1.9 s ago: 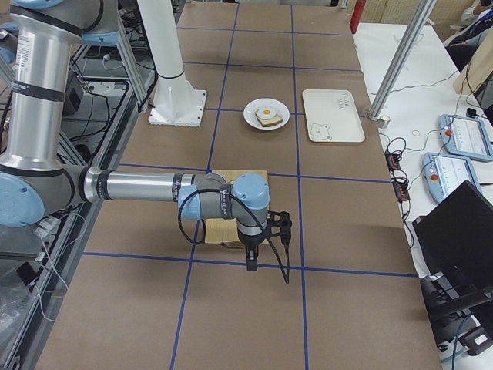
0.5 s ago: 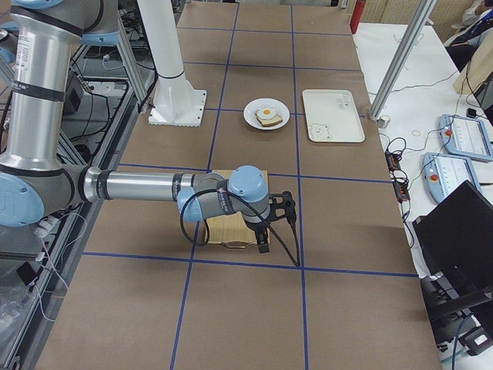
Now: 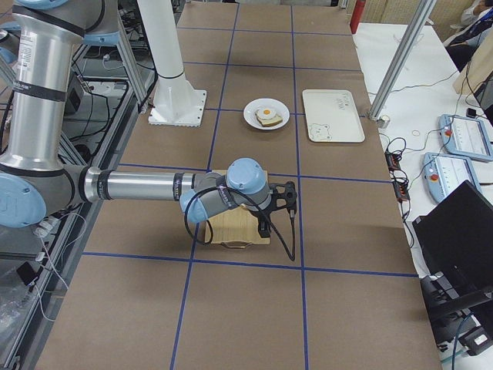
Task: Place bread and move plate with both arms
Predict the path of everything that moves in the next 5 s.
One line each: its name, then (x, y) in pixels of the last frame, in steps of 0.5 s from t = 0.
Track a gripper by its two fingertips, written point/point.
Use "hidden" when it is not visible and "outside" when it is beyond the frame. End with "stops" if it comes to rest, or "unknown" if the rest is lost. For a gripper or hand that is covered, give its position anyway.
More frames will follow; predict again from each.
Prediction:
plain bread slice: hidden hidden (240, 195) (240, 195) (239, 195) (237, 195) (236, 194) (241, 189) (252, 179) (267, 159) (284, 132)
robot's right gripper: (268, 201)/(269, 227) (266, 184)/(262, 207) (255, 188)/(251, 207) (251, 195)/(248, 209) (249, 198)/(246, 211) (247, 205)/(247, 207) (246, 203)/(246, 204) (251, 195)/(251, 196) (263, 182)/(263, 182) (279, 160)/(279, 160) (297, 131)/(297, 132)

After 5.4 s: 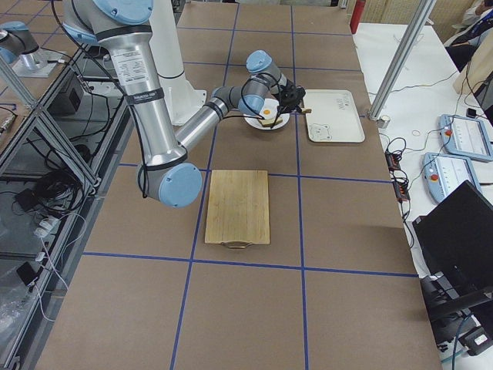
plain bread slice: (299, 110) (291, 108) (284, 105) (278, 106) (275, 111) (272, 113) (271, 113) (270, 113) hidden hidden (270, 113)
robot's left gripper: outside outside outside outside outside outside outside outside outside (283, 30)/(281, 30) (265, 66)/(266, 65)
robot's right gripper: (299, 111)/(299, 111) (288, 105)/(288, 105) (280, 104)/(280, 104) (275, 110)/(275, 110) (271, 118)/(270, 118) (267, 118)/(266, 118) (269, 112)/(263, 118) (288, 113)/(278, 127) (306, 148)/(304, 164) (297, 193)/(302, 215) (261, 232)/(263, 259)

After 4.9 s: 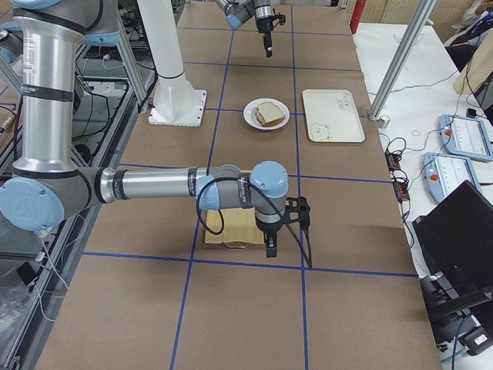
plain bread slice: (270, 113) (270, 113) (270, 113) (270, 113) (270, 113) (271, 114) (271, 114) (272, 114) (287, 103) (304, 100) (322, 103)
white round plate: (267, 114) (267, 114) (267, 114) (267, 114) (267, 114) (267, 115) (268, 115) (268, 115) (282, 104) (299, 102) (318, 104)
bread slice with fried egg: (268, 116) (268, 116) (268, 116) (268, 116) (269, 117) (269, 118) (270, 118) (270, 118) (285, 107) (302, 104) (320, 107)
robot's left gripper: (270, 57)/(271, 56) (257, 87)/(259, 86) (255, 99)/(257, 98) (257, 103)/(259, 102) (260, 106)/(261, 105) (260, 107)/(262, 107) (261, 107)/(261, 106) (261, 103)/(261, 103) (272, 94)/(272, 93) (297, 90)/(298, 90) (318, 96)/(319, 95)
robot's right gripper: (270, 225)/(272, 251) (253, 238)/(253, 266) stops

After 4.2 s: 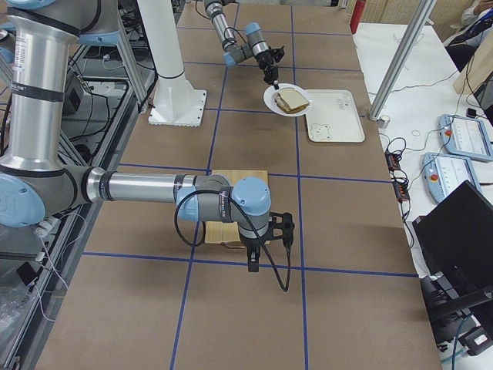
plain bread slice: (293, 99) (311, 101) (329, 104) (341, 106) (338, 109) stops
white round plate: (287, 100) (306, 102) (325, 105) (337, 107) (335, 110) stops
bread slice with fried egg: (290, 103) (309, 105) (327, 108) (339, 110) (336, 113) stops
robot's left gripper: (281, 90)/(281, 90) (307, 92)/(308, 91) (321, 98)/(322, 98) (319, 102)/(320, 102) (307, 98)/(315, 94) (295, 85)/(301, 82) (294, 56)/(292, 61) (300, 23)/(294, 32) outside/(288, 2) outside outside

